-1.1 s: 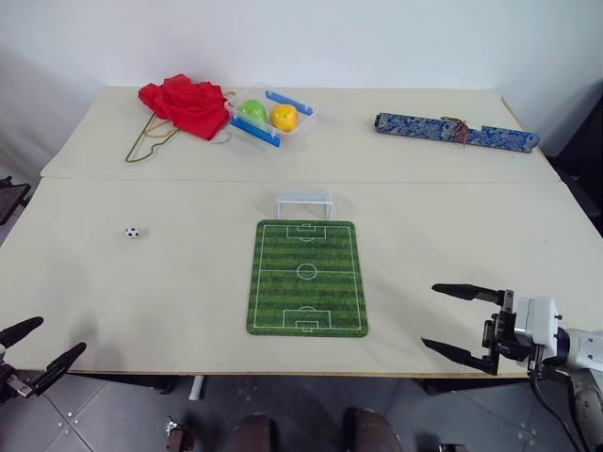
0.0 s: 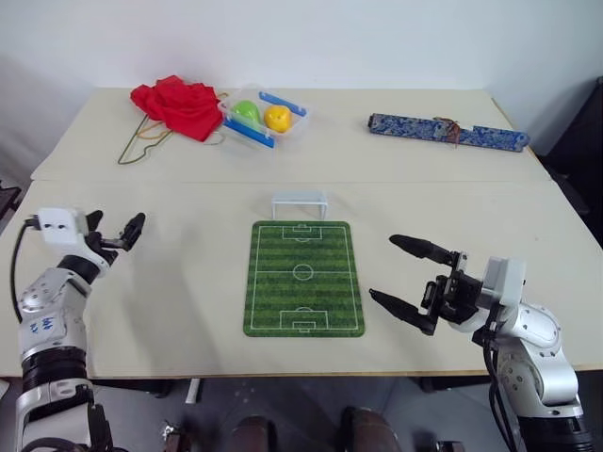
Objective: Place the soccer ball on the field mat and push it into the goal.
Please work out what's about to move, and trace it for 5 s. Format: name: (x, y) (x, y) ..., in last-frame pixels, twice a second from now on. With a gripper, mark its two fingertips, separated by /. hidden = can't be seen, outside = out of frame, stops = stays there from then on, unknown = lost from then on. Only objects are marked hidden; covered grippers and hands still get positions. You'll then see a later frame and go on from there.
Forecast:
small soccer ball: (126, 234) (130, 234) (141, 232) (185, 230) (234, 263) (283, 296) (314, 315) (312, 314) (314, 315) (316, 315) (314, 281)
left gripper: (101, 212)/(143, 214) (123, 227)/(157, 232) (146, 225)/(160, 228) (195, 221)/(204, 231) (245, 255)/(252, 268) (296, 289)/(299, 305) (329, 305)/(331, 333) (324, 284)/(325, 320) (292, 315)/(293, 336) (297, 341)/(299, 349) (295, 299)/(297, 306)
right gripper: (389, 238)/(368, 290) (432, 263)/(410, 311) (445, 278)/(423, 326) (454, 286)/(436, 342) (456, 291)/(438, 346) (459, 295)/(440, 350) (459, 295)/(440, 349) (455, 295)/(437, 348) (461, 292)/(446, 346) (464, 299)/(454, 356) (473, 295)/(456, 347)

